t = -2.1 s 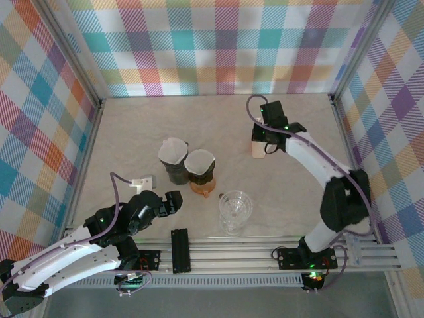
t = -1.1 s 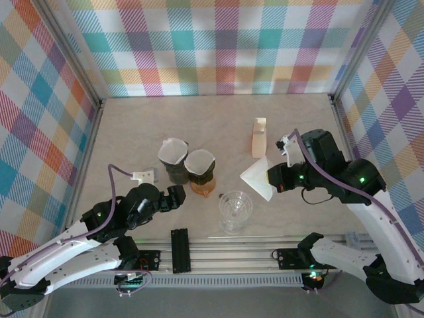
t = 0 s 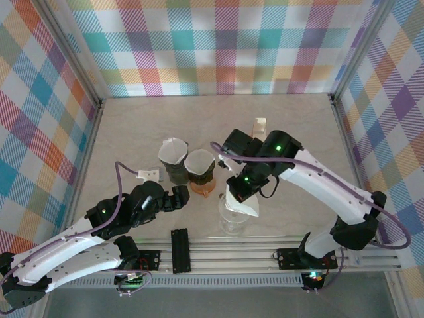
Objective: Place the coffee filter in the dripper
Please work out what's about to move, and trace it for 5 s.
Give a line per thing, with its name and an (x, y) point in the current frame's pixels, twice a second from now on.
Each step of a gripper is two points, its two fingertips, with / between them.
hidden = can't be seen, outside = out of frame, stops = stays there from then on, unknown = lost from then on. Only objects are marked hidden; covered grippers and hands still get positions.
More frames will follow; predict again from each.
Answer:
robot's left gripper: (164, 192)/(186, 190) (166, 192)/(187, 190) (172, 192)/(192, 191) (195, 189)/(208, 190) (212, 194)/(219, 195) stops
robot's right gripper: (236, 195)/(237, 195) (230, 201)/(230, 201) (224, 202)/(235, 195) (238, 197)/(251, 189) (248, 194)/(249, 194) (246, 198)/(249, 195) (237, 204)/(255, 193) (236, 210)/(256, 197) (234, 206)/(254, 195) (233, 207)/(253, 197) (234, 210)/(254, 200)

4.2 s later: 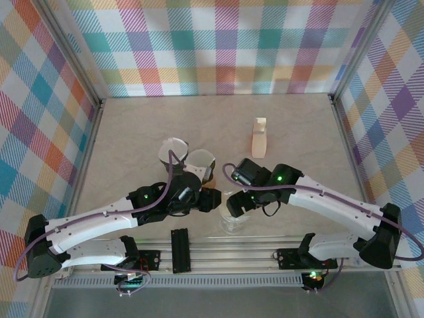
robot's left gripper: (214, 195)/(221, 196) (214, 195)/(221, 196) (215, 196)/(223, 197) (216, 197)/(223, 197) (216, 197)/(223, 198) (216, 197)/(222, 198) (209, 192)/(222, 193) (188, 185)/(204, 185) (182, 189)/(199, 190) (207, 194)/(221, 196) (215, 197)/(224, 199)
robot's right gripper: (234, 208)/(254, 197) (233, 208)/(253, 197) (234, 210)/(254, 199) (234, 209)/(254, 199) (235, 210)/(255, 200) (237, 197)/(259, 187) (242, 192)/(264, 183) (245, 190)/(267, 181) (244, 197)/(266, 187) (236, 206)/(256, 196) (235, 208)/(255, 197)

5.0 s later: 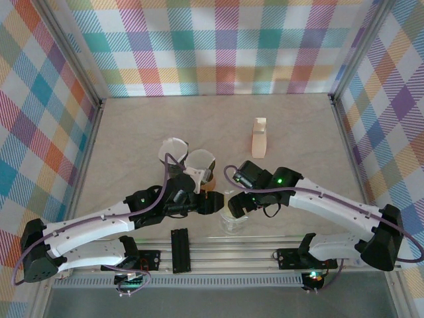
robot's left gripper: (214, 197)/(224, 199) (217, 198)/(223, 199) (216, 199)/(224, 200) (218, 200)/(222, 201) (218, 200)/(222, 201) (219, 200)/(223, 201) (218, 200)/(223, 201) (218, 200)/(224, 201) (215, 198)/(224, 200) (212, 195)/(222, 197) (190, 203)/(198, 203)
robot's right gripper: (235, 208)/(255, 197) (235, 209)/(256, 197) (236, 209)/(257, 198) (235, 209)/(256, 198) (236, 207)/(257, 197) (236, 208)/(258, 198) (239, 200)/(262, 190) (249, 201)/(270, 191) (254, 207)/(275, 199) (258, 204)/(279, 197) (261, 209)/(281, 205)

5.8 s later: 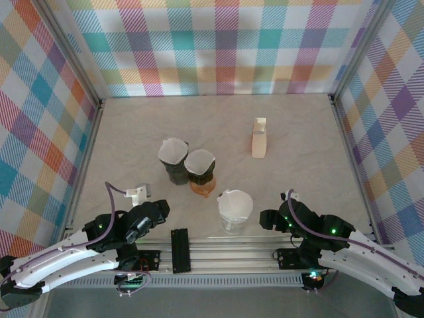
grey dripper with grey carafe: (175, 161) (175, 161) (175, 161) (176, 160) (182, 157) (191, 152) stops
robot's left gripper: (159, 205)/(166, 203) (148, 192)/(149, 191) (157, 180)/(157, 180) (163, 169)/(163, 169) (171, 169)/(171, 169) (183, 166)/(183, 166) (170, 164)/(170, 164) (132, 169)/(147, 153) (117, 163)/(140, 153) (121, 161)/(143, 153) (130, 163)/(152, 159)
robot's right gripper: (262, 216)/(281, 217) (262, 214)/(281, 215) (262, 213)/(280, 213) (262, 213)/(280, 213) (259, 212)/(278, 212) (258, 212)/(278, 212) (258, 210)/(279, 210) (262, 192)/(287, 192) (269, 179)/(295, 180) (269, 178)/(296, 179) (271, 168)/(297, 172)

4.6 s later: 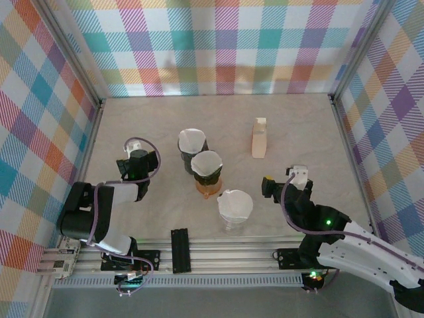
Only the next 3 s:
robot's right gripper: (269, 177)/(295, 178) (270, 167)/(297, 170) (275, 148)/(301, 152) (282, 146)/(306, 147) (282, 157)/(304, 157) (280, 153)/(301, 153) (280, 153)/(301, 153)

